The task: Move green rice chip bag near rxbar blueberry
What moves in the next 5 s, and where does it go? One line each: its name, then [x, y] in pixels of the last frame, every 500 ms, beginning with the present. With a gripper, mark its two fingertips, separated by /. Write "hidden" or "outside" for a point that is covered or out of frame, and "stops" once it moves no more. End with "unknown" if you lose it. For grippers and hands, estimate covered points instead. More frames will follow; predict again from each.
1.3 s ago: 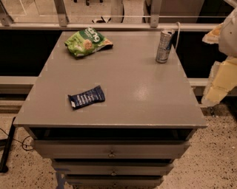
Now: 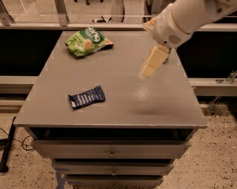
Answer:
robot gripper: [142, 76]/[144, 26] [116, 69]/[120, 22] [106, 66]/[112, 21] [100, 63]/[110, 21] [95, 59]/[108, 21] [86, 50]/[101, 17] [82, 46]/[96, 18] [81, 44]/[91, 24] [82, 41]/[87, 31] [80, 39]/[85, 29] [79, 40]/[82, 30]

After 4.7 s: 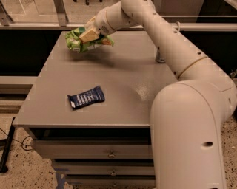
green rice chip bag: [88, 40] [86, 45] [82, 58] [78, 68] [78, 74] [79, 79] [79, 81] [82, 79] [89, 75] stops
robot gripper: [80, 38]/[84, 29] [78, 43]/[82, 34] [74, 55]/[78, 45] [70, 65]/[75, 55] [70, 70]/[74, 60] [71, 76]/[75, 65] [71, 79]/[76, 68] [75, 80]/[81, 63] [88, 85]/[100, 52] [106, 89]/[121, 48] [127, 92]/[146, 50]

